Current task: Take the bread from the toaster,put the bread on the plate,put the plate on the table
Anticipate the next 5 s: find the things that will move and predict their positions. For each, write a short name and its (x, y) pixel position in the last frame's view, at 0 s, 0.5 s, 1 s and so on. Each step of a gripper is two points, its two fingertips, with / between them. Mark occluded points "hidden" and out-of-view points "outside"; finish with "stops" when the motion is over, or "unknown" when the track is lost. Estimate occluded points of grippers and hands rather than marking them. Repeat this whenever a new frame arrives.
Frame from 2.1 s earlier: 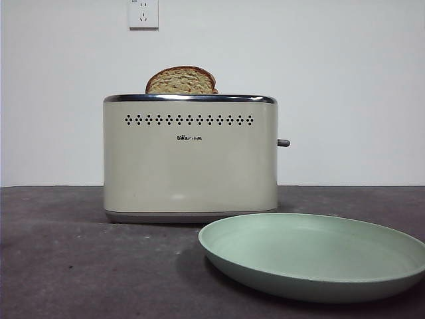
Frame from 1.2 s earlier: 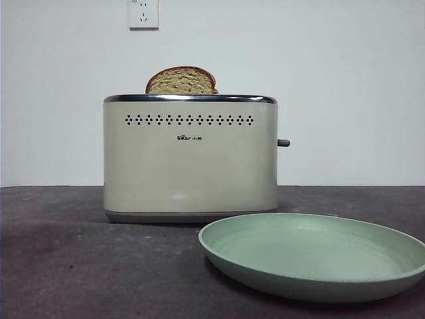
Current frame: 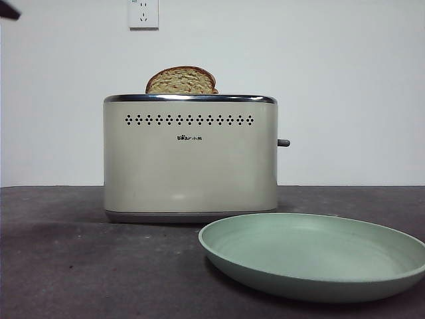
slice of bread: (183, 104) (183, 104) (183, 104) (183, 104) (183, 105) (177, 78) (164, 14) hidden (58, 0) (40, 32) (45, 40)
left gripper: (19, 15)/(27, 0) (82, 3)/(101, 0) (130, 28)/(155, 16) (160, 67)/(187, 51) (173, 88)/(191, 82) (182, 87)/(186, 85) outside outside outside outside outside
right gripper: outside outside outside outside outside outside outside (403, 107)/(424, 123) (378, 158)/(419, 175) (365, 212)/(400, 224) (368, 243)/(375, 250)

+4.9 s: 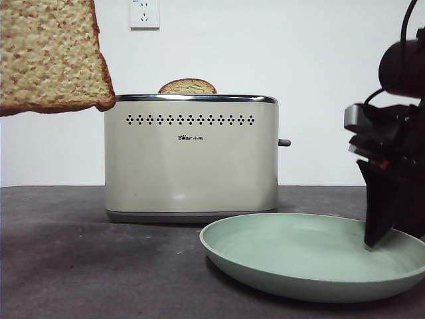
slice of bread: (41, 45) (59, 19) (96, 20) (144, 82) (175, 150) (181, 153) (183, 191) (180, 253) (190, 258) stops
light green plate: (314, 256) (302, 254) (250, 215) (177, 177) (173, 175) (179, 179) (181, 196) (179, 255) (190, 263) stops
left gripper: outside outside outside (123, 21)/(135, 1) (134, 123)/(177, 81) (152, 98)/(184, 74) (139, 35)/(164, 5) outside outside outside outside
right gripper: (369, 245)/(377, 251) (360, 235)/(368, 242) (317, 184)/(325, 191) (267, 152)/(275, 159) (262, 149)/(271, 156) (268, 153)/(276, 160) (266, 168)/(275, 175) (261, 224)/(270, 230) (268, 233)/(283, 241) (266, 196)/(295, 209) (272, 47)/(296, 73)

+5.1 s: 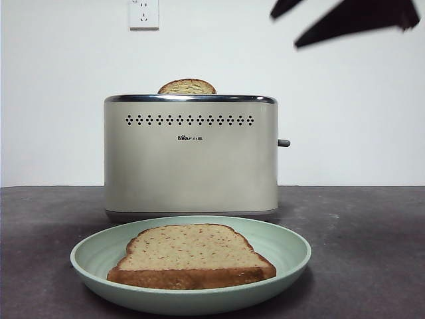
right gripper: (273, 17)/(296, 45) (271, 0)/(294, 3) (272, 0)/(296, 7) (272, 0)/(296, 7) (272, 0)/(296, 7) (272, 0)/(296, 7) (272, 0)/(296, 7) (272, 0)/(296, 7) (272, 0)/(296, 7) (277, 0)/(300, 6) (306, 0)/(329, 5)

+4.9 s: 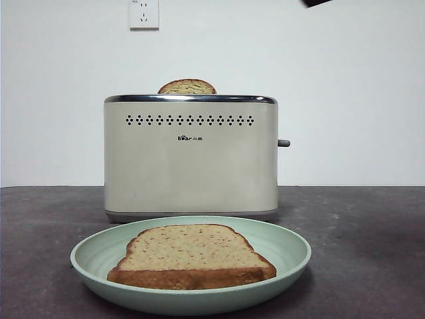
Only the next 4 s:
right gripper: (282, 0)/(305, 5) (397, 0)/(416, 7) outside outside outside outside outside outside outside

